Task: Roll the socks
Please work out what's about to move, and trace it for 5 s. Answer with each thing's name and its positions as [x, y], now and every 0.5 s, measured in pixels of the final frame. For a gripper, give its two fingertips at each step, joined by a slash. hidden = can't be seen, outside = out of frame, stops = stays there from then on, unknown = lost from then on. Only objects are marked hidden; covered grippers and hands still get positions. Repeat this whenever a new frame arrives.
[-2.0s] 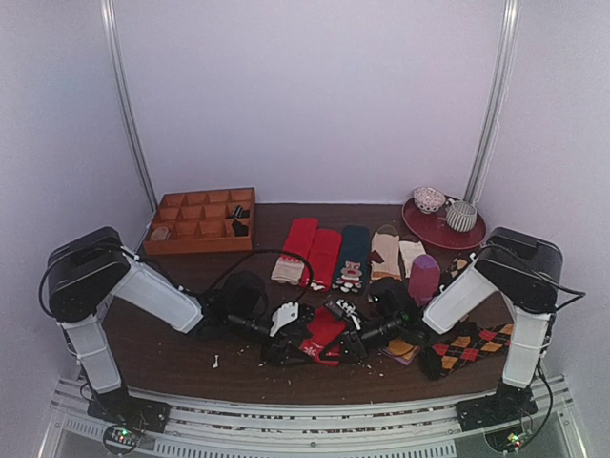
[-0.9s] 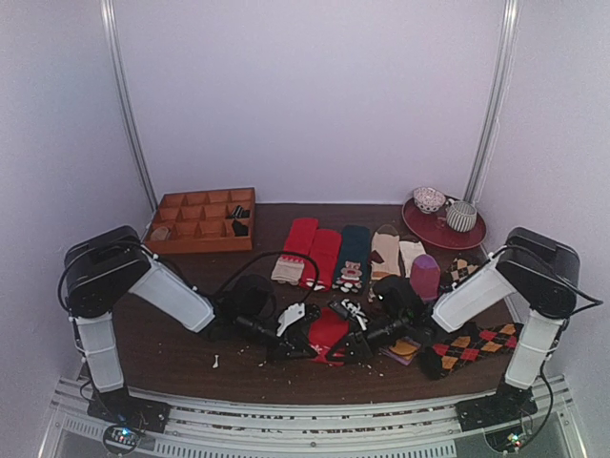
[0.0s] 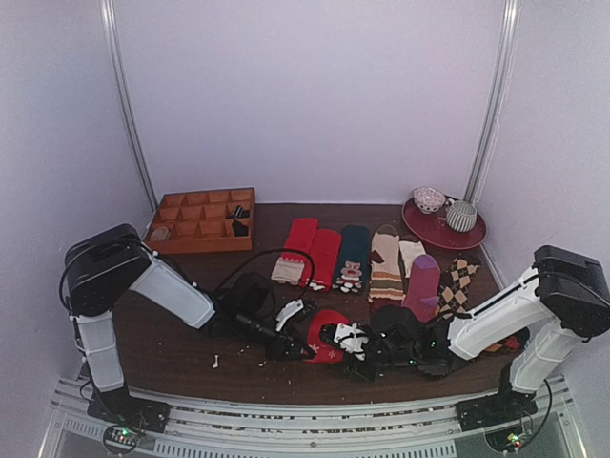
red snowflake sock: [327, 337] [326, 336] [326, 337] [327, 339] [328, 340] [324, 343] [323, 344] [323, 344] [322, 343] [312, 342] [310, 343]
left gripper: [315, 356]/[314, 351] [304, 353]/[306, 347] [298, 353]/[302, 339] [315, 358]/[314, 338] [320, 355]/[317, 348] [318, 358]/[316, 352] [316, 359]/[314, 354] [314, 359]/[313, 353] [313, 368]/[314, 362] [303, 363]/[305, 336] [305, 364]/[305, 337]
right gripper: [344, 366]/[340, 350] [326, 359]/[330, 351] [326, 357]/[329, 352] [327, 358]/[331, 352] [328, 359]/[331, 353] [337, 362]/[342, 350] [341, 377]/[342, 360] [336, 385]/[332, 366] [337, 379]/[331, 359] [322, 364]/[323, 354] [319, 359]/[322, 353]

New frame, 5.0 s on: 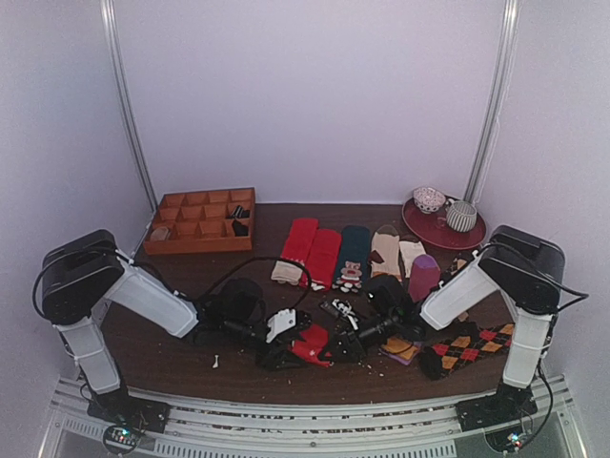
red snowflake sock: [310, 343] [311, 343] [312, 343] [309, 345] [307, 347] [303, 349] [295, 353] stops
left gripper: [305, 364]/[305, 338] [307, 361]/[305, 336] [306, 358]/[303, 343] [303, 359]/[301, 348] [300, 360]/[298, 353] [295, 363]/[294, 354] [285, 369]/[284, 346] [279, 374]/[272, 360] [295, 373]/[288, 343] [295, 372]/[291, 351] [290, 375]/[283, 350]
right gripper: [319, 359]/[322, 353] [318, 359]/[321, 353] [318, 358]/[321, 352] [317, 364]/[319, 353] [316, 371]/[316, 355] [312, 374]/[311, 356] [299, 369]/[301, 358] [296, 364]/[299, 357] stops

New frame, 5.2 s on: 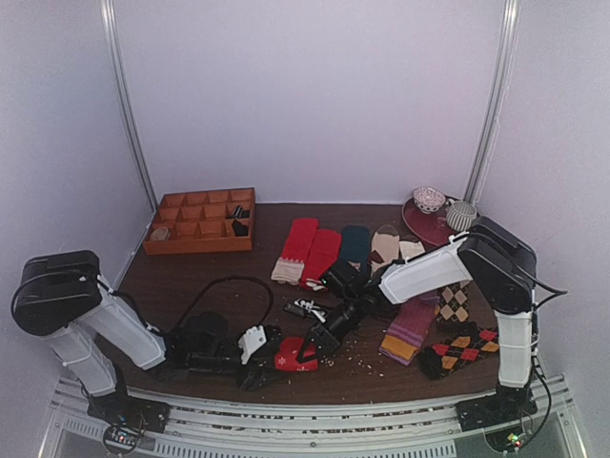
left gripper: [288, 376]/[281, 349] [291, 370]/[283, 351] [296, 365]/[292, 358] [297, 361]/[294, 356] [298, 361]/[295, 356] [297, 361]/[295, 356] [281, 361]/[271, 355] [285, 362]/[275, 346] [286, 359]/[279, 337] [288, 354]/[282, 340] [294, 351]/[289, 344]
right gripper: [297, 361]/[300, 355] [298, 361]/[301, 355] [305, 362]/[307, 357] [326, 363]/[326, 356] [320, 373]/[319, 357] [314, 368]/[311, 352] [294, 357]/[296, 350] [291, 353]/[294, 348] [291, 353]/[294, 347] [292, 353]/[295, 347] [303, 354]/[307, 346]

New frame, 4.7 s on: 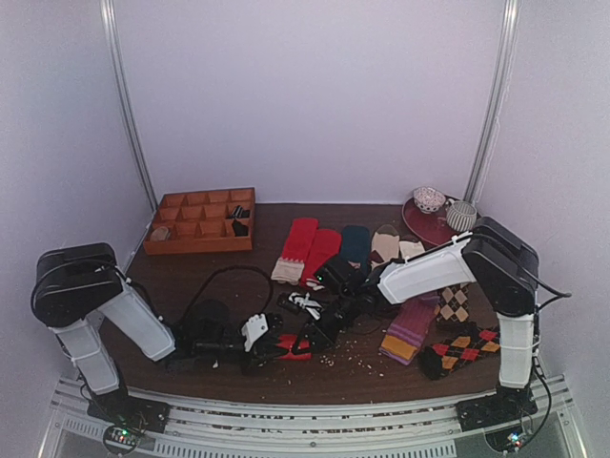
red snowflake sock: [292, 346] [299, 346] [302, 345] [302, 345] [304, 346] [306, 335] [306, 315] [309, 315] [311, 317] [308, 310] [306, 305]
left gripper: [288, 352]/[282, 343] [297, 351]/[294, 345] [301, 350]/[298, 345] [301, 350]/[298, 345] [302, 351]/[298, 345] [291, 330]/[289, 324] [270, 292]/[272, 285] [278, 302]/[282, 296] [296, 320]/[296, 311] [306, 319]/[296, 299] [308, 320]/[295, 292]
right gripper: [293, 352]/[295, 346] [309, 355]/[313, 346] [310, 356]/[313, 347] [306, 355]/[308, 347] [306, 352]/[310, 346] [309, 340]/[313, 334] [313, 319]/[317, 313] [317, 318]/[321, 312] [317, 321]/[321, 314] [314, 315]/[318, 309] [313, 311]/[316, 305]

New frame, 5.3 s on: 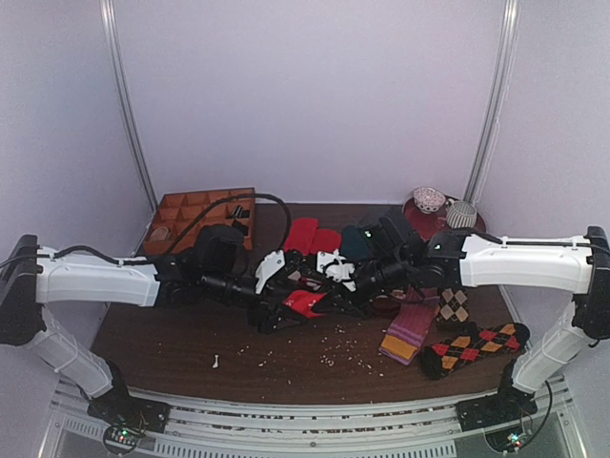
red snowflake sock: [305, 303] [305, 303] [305, 302] [305, 301] [302, 303] [295, 304] [293, 301] [298, 279] [292, 251] [288, 231] [282, 235]
left gripper: [308, 321]/[295, 291] [307, 323]/[293, 290] [308, 318]/[294, 293] [307, 312]/[300, 303] [308, 314]/[300, 299] [310, 320]/[297, 289] [304, 315]/[293, 285] [280, 279]/[275, 269] [271, 255]/[266, 242] [273, 245]/[266, 237] [280, 241]/[275, 236]
right gripper: [312, 310]/[315, 304] [312, 309]/[315, 303] [312, 308]/[315, 302] [313, 307]/[316, 302] [309, 306]/[313, 300] [301, 304]/[305, 298] [298, 301]/[302, 296] [304, 278]/[308, 272] [299, 253]/[302, 249] [296, 236]/[299, 231] [287, 243]/[290, 238]

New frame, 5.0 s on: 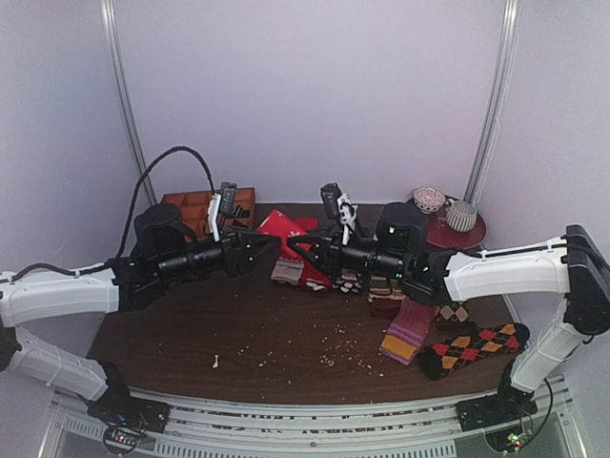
red snowflake sock: [282, 235] [280, 233] [277, 230] [276, 229] [276, 226] [275, 224] [247, 206] [207, 190] [206, 222] [201, 229] [200, 231]
left gripper: [280, 241]/[274, 236] [283, 237]/[277, 233] [283, 233]/[277, 230] [281, 228]/[275, 226] [280, 223]/[275, 221] [278, 221]/[274, 219] [250, 204]/[246, 201] [209, 187]/[209, 183] [207, 218]/[212, 216] [200, 224]/[207, 222] [201, 227]/[209, 225]
right gripper: [287, 243]/[290, 239] [283, 241]/[287, 237] [280, 240]/[284, 235] [277, 238]/[281, 234] [278, 235]/[282, 231] [294, 232]/[298, 227] [321, 233]/[324, 226] [342, 246]/[344, 240] [354, 275]/[357, 270] [353, 279]/[357, 274] [351, 282]/[355, 277]

